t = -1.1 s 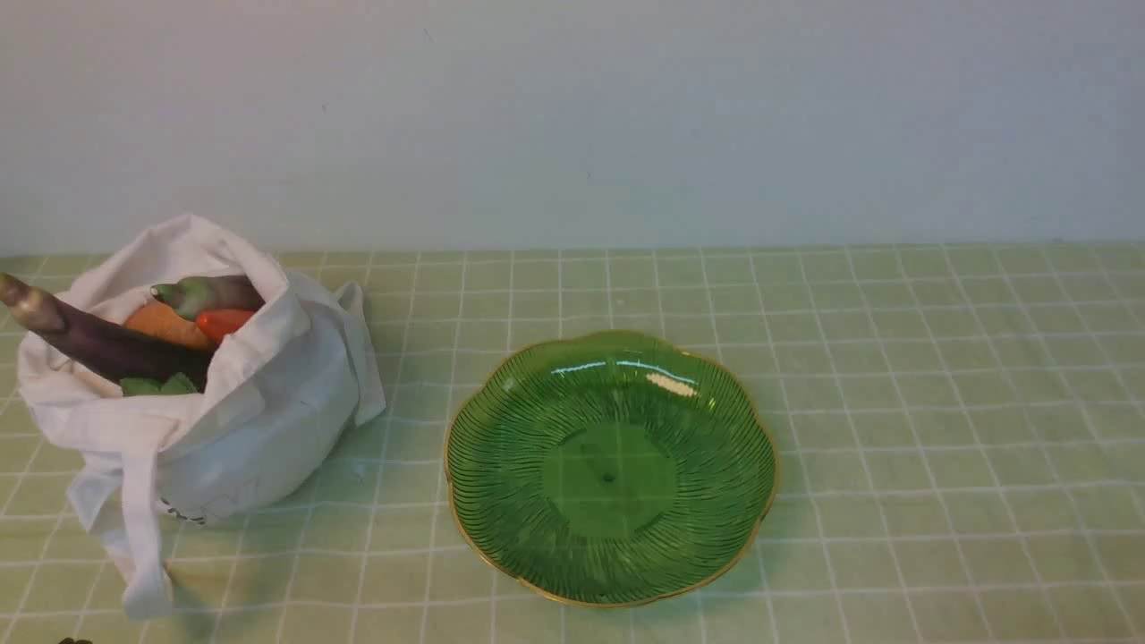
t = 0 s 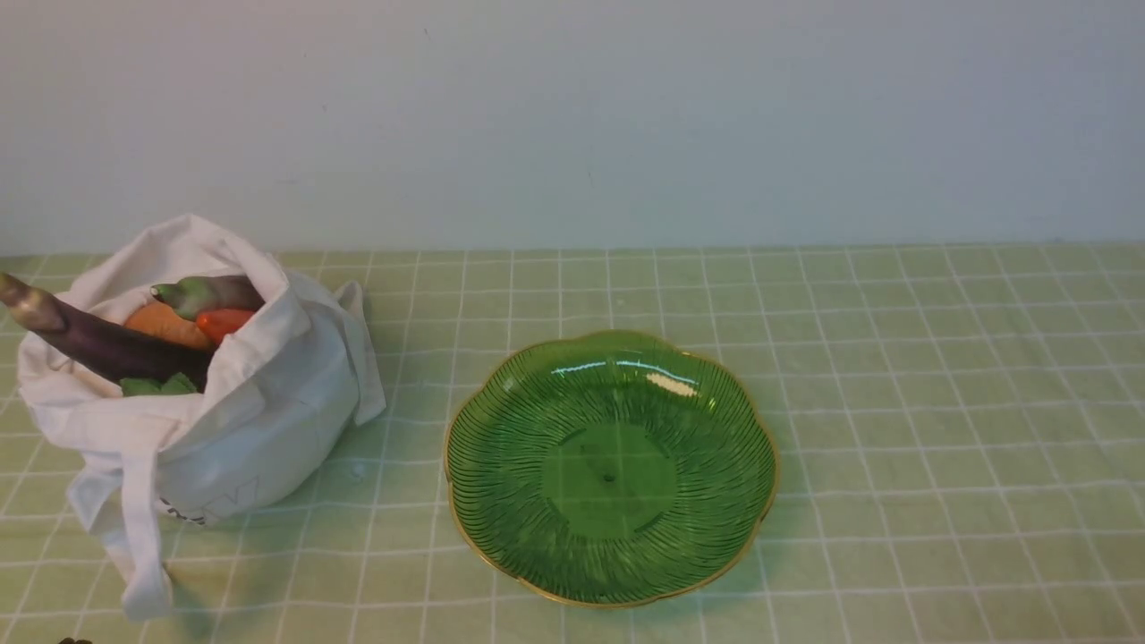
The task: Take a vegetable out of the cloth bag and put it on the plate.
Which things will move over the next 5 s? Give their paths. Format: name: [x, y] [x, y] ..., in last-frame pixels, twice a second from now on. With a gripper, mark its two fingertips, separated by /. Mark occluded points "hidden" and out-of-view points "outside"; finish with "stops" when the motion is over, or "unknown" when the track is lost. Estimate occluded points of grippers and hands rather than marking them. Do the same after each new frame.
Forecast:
long dark purple eggplant: [111, 345] [111, 345] [111, 345] [111, 345] [116, 350] [116, 351] [123, 308] [298, 203] [602, 422] [605, 452] [628, 469]
robot's left gripper: outside [45, 572]/[45, 572] outside [135, 413]/[135, 413] outside outside/[65, 249] [18, 260]/[60, 255] [191, 9]/[232, 5] [567, 328]/[596, 335] [524, 265]/[598, 288] [257, 276]/[259, 276]

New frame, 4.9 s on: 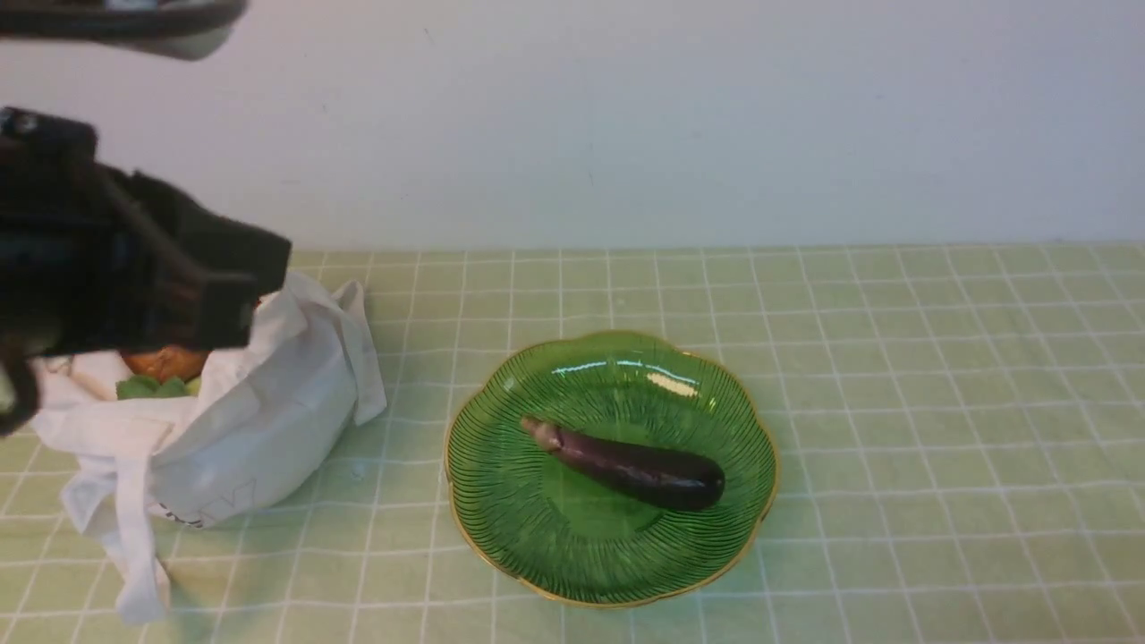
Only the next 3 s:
robot's left gripper: [287, 247]/[289, 248] [37, 364]/[39, 365] outside outside stops

